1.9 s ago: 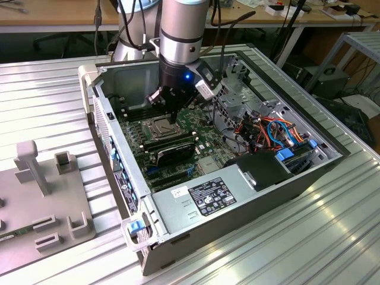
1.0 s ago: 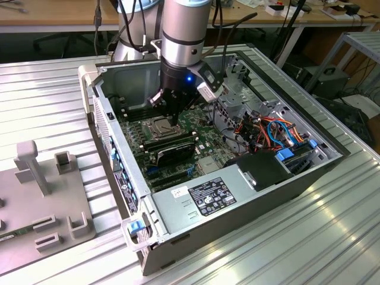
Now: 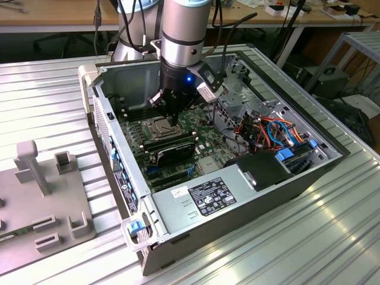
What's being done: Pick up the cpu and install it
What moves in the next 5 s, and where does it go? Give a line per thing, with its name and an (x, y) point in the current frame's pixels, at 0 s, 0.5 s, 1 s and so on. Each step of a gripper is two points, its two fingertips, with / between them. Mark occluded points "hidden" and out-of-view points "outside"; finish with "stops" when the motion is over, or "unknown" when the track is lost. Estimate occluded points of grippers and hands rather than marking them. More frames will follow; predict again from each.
gripper: (173, 123)/(173, 123) (173, 123)/(173, 123) (172, 123)/(172, 123) (168, 125)/(168, 126) (159, 133)/(158, 133) (158, 135)/(158, 135) (158, 137)/(158, 137) stops

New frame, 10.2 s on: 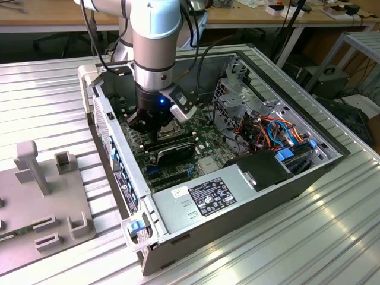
gripper: (153, 138)/(153, 138) (153, 138)/(153, 138) (152, 138)/(152, 138) (152, 138)/(152, 138) (152, 138)/(152, 138) (153, 138)/(152, 138) (153, 138)/(152, 138) (153, 136)/(153, 136) (154, 136)/(154, 136) (160, 134)/(160, 135) (165, 133)/(165, 133)

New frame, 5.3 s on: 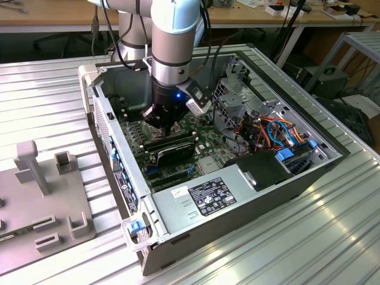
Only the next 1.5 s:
gripper: (167, 132)/(167, 132) (167, 129)/(167, 129) (166, 126)/(166, 126) (165, 122)/(165, 122)

